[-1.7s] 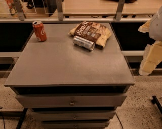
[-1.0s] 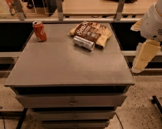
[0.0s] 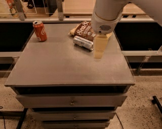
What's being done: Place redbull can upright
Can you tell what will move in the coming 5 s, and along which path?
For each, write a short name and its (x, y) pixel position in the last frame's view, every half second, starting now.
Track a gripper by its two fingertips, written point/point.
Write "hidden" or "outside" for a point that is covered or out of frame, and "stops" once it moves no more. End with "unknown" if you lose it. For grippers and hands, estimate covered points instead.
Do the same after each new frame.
robot gripper with yellow fingers: (97, 60)/(97, 27) (92, 58)/(93, 27) (87, 56)/(89, 27) (82, 53)/(86, 27) (81, 48)/(87, 28) (81, 48)/(89, 31) (82, 47)/(90, 34) (82, 47)/(89, 36) (80, 48)/(88, 36) (78, 49)/(85, 37) (77, 49)/(84, 38)

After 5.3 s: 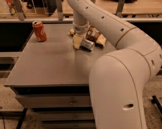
silver and blue Red Bull can: (84, 43) (83, 42) (79, 40) (78, 36) (76, 31) (75, 35) (70, 44) (70, 43) (70, 42) (70, 40) (71, 37)
robot gripper with yellow fingers: (76, 49)/(84, 38) (76, 46)/(80, 38) (73, 43)/(77, 36) (72, 39)/(75, 32) (70, 36)/(74, 28) (69, 38)/(73, 31) (63, 46)/(67, 39) (62, 44)/(66, 37) (62, 43)/(66, 35) (62, 40)/(66, 33) (64, 36)/(67, 30)

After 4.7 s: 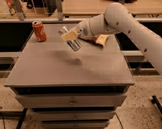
silver and blue Red Bull can: (70, 39) (71, 37) (71, 36) (71, 36) (77, 34) (84, 33) (88, 32) (91, 33) (96, 36) (100, 38) (105, 40)
robot gripper with yellow fingers: (62, 38)/(66, 31) (65, 35)/(68, 29) (65, 34)/(68, 28) (64, 34)/(68, 28) (70, 32)/(74, 27) (77, 30)/(82, 26) (82, 29)/(88, 25) (85, 31)/(92, 26) (91, 33)/(98, 28) (96, 36)/(102, 31) (101, 38)/(107, 33)

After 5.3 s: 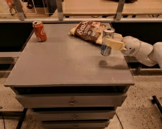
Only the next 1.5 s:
silver and blue Red Bull can: (108, 42) (112, 46) (113, 48) (113, 50)
robot gripper with yellow fingers: (104, 40)/(110, 35) (108, 45)/(115, 39) (110, 48)/(116, 42) (111, 49)/(116, 43)

